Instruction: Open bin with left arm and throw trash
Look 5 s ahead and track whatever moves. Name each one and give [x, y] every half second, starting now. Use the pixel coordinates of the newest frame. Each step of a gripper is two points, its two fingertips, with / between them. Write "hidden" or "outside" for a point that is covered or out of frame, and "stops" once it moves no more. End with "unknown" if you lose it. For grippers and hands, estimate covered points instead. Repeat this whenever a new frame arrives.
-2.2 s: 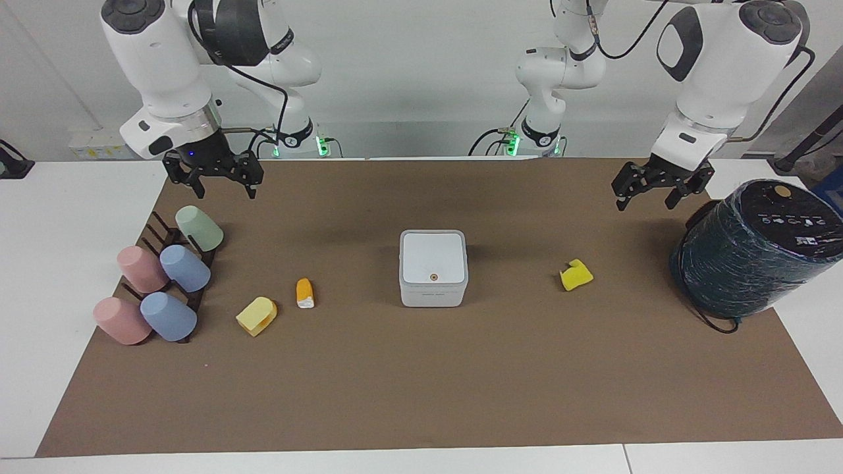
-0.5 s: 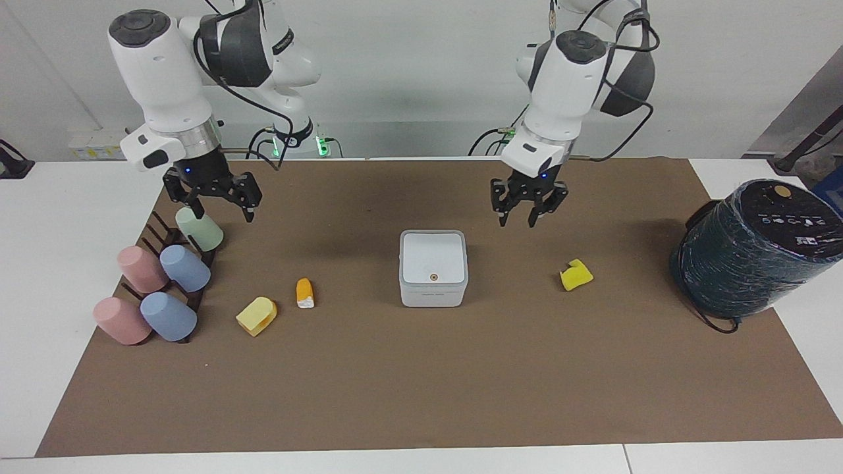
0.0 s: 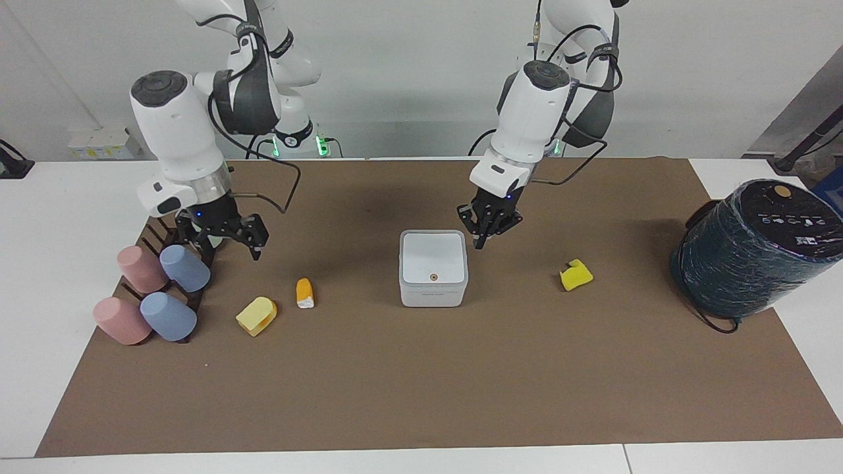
pale yellow sponge piece: [257, 316] [257, 316] [256, 317] [255, 317] [254, 294] [291, 280] [366, 271] [424, 266] stops
bright yellow sponge piece: [576, 275] [576, 275] [576, 275] [576, 275] hidden [576, 275] [576, 275] [575, 275] [571, 277] [563, 282] [545, 278]
robot's left gripper: [452, 263]/[452, 263] [439, 273]/[440, 273] [432, 276]/[433, 276] [477, 281]/[478, 281] [558, 303]/[560, 303] [564, 298]/[594, 299] [573, 284]/[608, 283] [562, 281]/[595, 278] [566, 284]/[579, 282] [572, 284]/[572, 284] [558, 282]/[558, 282]
robot's right gripper: [225, 306]/[264, 310] [233, 315]/[269, 319] [245, 320]/[258, 322] [249, 321]/[251, 322] [250, 292]/[253, 293] [315, 275]/[317, 275] [402, 265]/[405, 266] [415, 263]/[429, 268] [383, 247]/[417, 261] [306, 259]/[344, 266] [285, 275]/[323, 276]

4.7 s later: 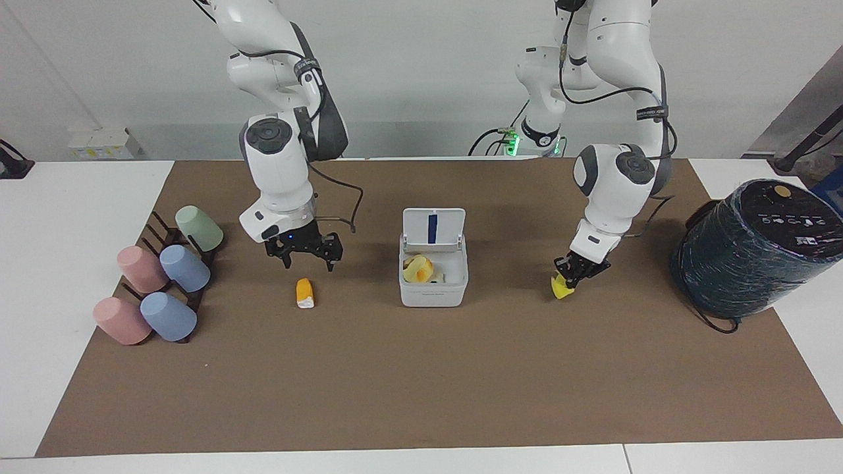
orange and white piece: [304, 294] [304, 294] [304, 294] [302, 295] [317, 292] [348, 281] [407, 270] [422, 270] [432, 275] stops
bright yellow sponge piece: [562, 284] [534, 273] [469, 250] [438, 250] [447, 270] stops
robot's left gripper: [571, 288]/[571, 288] [532, 270]/[533, 270] [458, 246]/[459, 246] [438, 244]/[453, 243] [460, 255]/[497, 250] [563, 258]/[603, 257] [616, 234]/[659, 234] [619, 214]/[665, 214] stops
robot's right gripper: [290, 267]/[329, 269] [284, 280]/[321, 280] [289, 294]/[321, 293] [295, 297]/[309, 297] [312, 293]/[326, 293] [367, 272]/[380, 275] [404, 260]/[422, 262] [389, 257]/[426, 262] [316, 251]/[354, 258] [226, 227]/[268, 235] [199, 193]/[242, 201]

